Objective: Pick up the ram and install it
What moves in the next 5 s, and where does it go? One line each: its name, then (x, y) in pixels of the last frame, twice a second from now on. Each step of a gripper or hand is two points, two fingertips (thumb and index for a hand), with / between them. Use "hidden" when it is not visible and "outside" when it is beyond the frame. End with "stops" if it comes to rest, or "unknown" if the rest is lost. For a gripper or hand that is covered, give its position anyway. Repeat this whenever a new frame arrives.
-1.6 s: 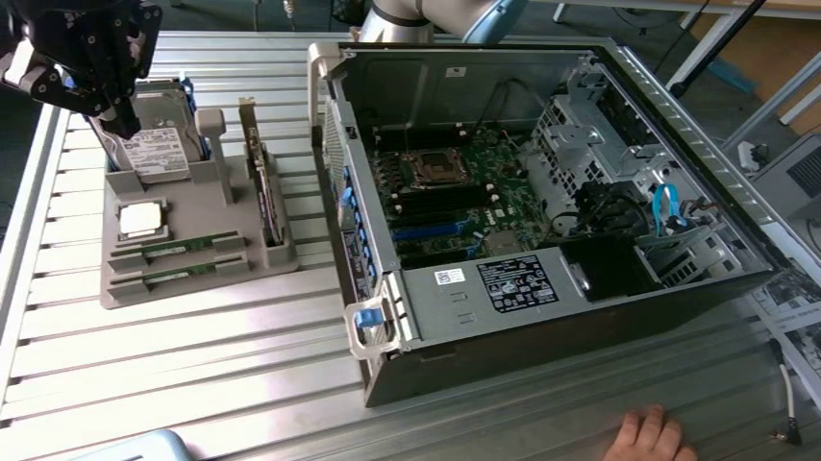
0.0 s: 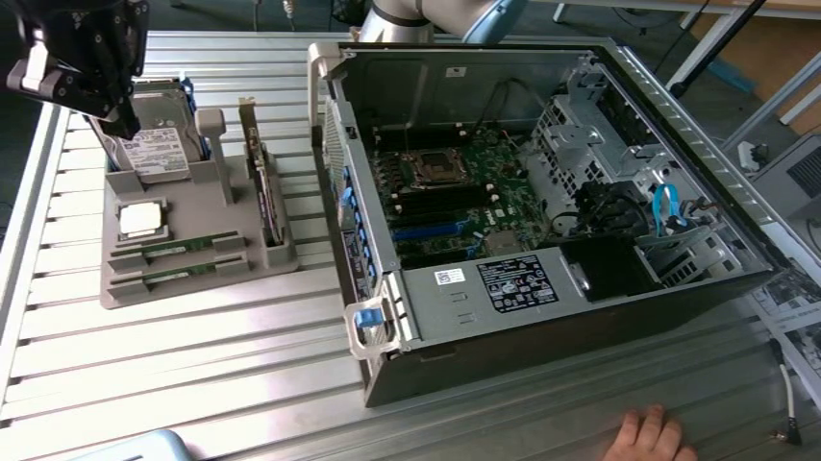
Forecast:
human hand: (603, 459)/(631, 414) (603, 459)/(631, 414) (603, 459)/(631, 414) (601, 459)/(630, 413) (592, 458)/(624, 408) (586, 456)/(620, 405) (580, 453)/(616, 403) stops

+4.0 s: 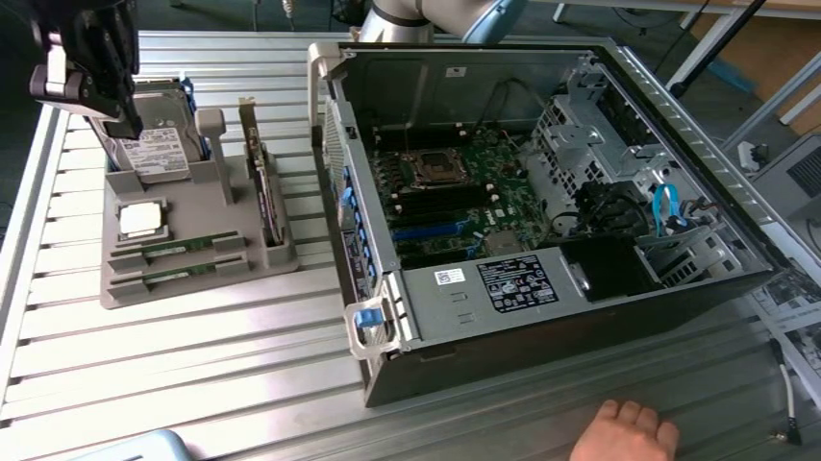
black two-finger gripper: (123, 138)/(131, 129) (123, 138)/(130, 129) (124, 139)/(129, 129) (124, 140)/(128, 129) (125, 140)/(129, 129) (127, 140)/(131, 129) (131, 140)/(133, 129) (131, 140)/(133, 129) (133, 144)/(135, 134) (135, 149)/(136, 139) (137, 153)/(138, 142)

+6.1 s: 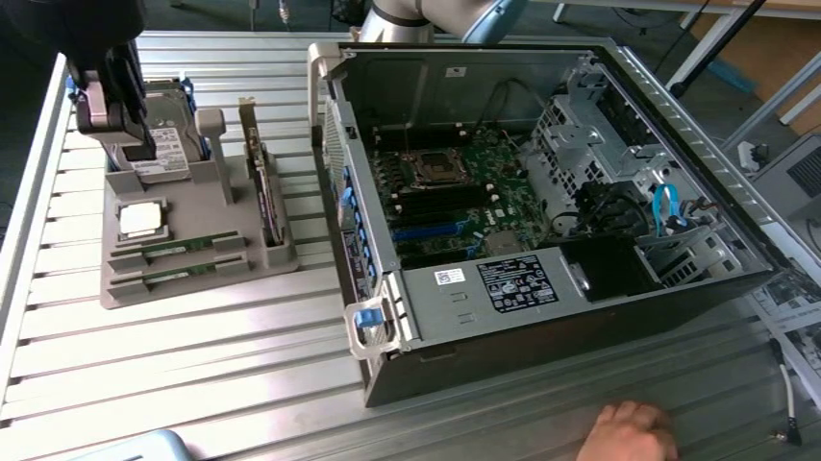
black two-finger gripper: (141, 160)/(141, 150) (142, 163)/(142, 153) (144, 166)/(144, 156) (144, 167)/(144, 157) (144, 171)/(144, 160) (144, 174)/(144, 164) (145, 178)/(145, 167) (147, 183)/(147, 173) (149, 187)/(149, 177) stops

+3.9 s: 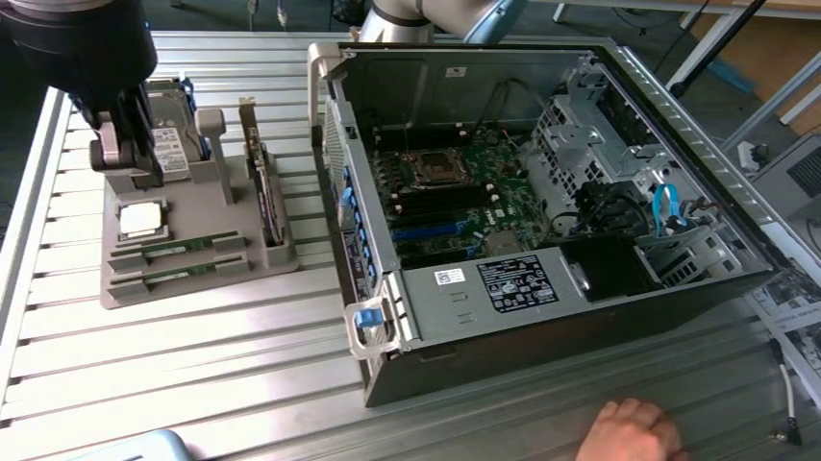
black two-finger gripper: (149, 187)/(149, 177) (149, 188)/(149, 178) (151, 191)/(151, 181) (153, 199)/(153, 189) (155, 202)/(155, 192) (155, 204)/(155, 194) (155, 206)/(155, 195) (155, 207)/(155, 197) (155, 209)/(154, 198) (156, 211)/(154, 201) (158, 216)/(157, 206)

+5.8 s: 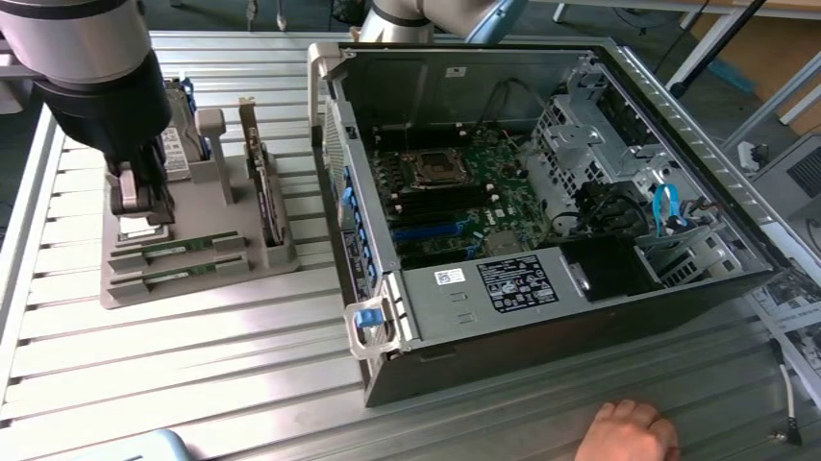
black two-finger gripper: (162, 224)/(160, 214) (163, 228)/(162, 217) (164, 231)/(163, 221) (166, 234)/(164, 224) (167, 238)/(166, 228) (169, 241)/(167, 230) (169, 242)/(168, 232) (169, 242)/(168, 232) (169, 243)/(168, 233) stops

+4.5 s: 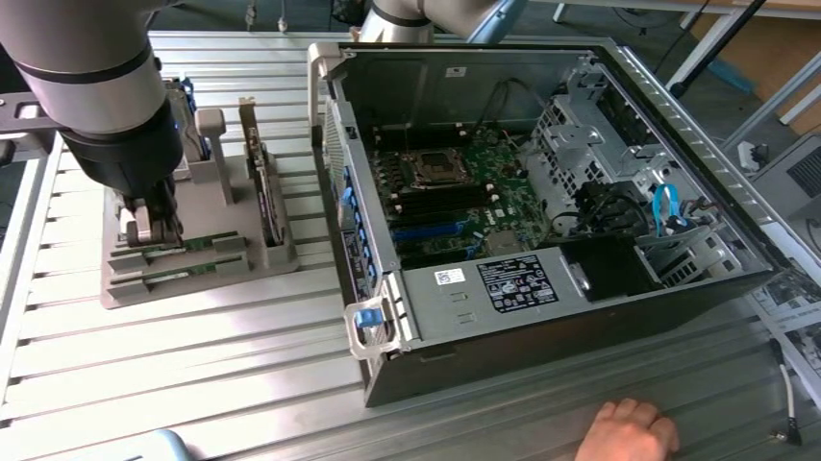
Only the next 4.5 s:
black two-finger gripper: (169, 246)/(168, 236) (169, 249)/(168, 239) (170, 252)/(169, 242) (171, 255)/(170, 244) (172, 257)/(171, 247) (173, 260)/(172, 250) (174, 262)/(173, 252) (174, 265)/(173, 255) stops

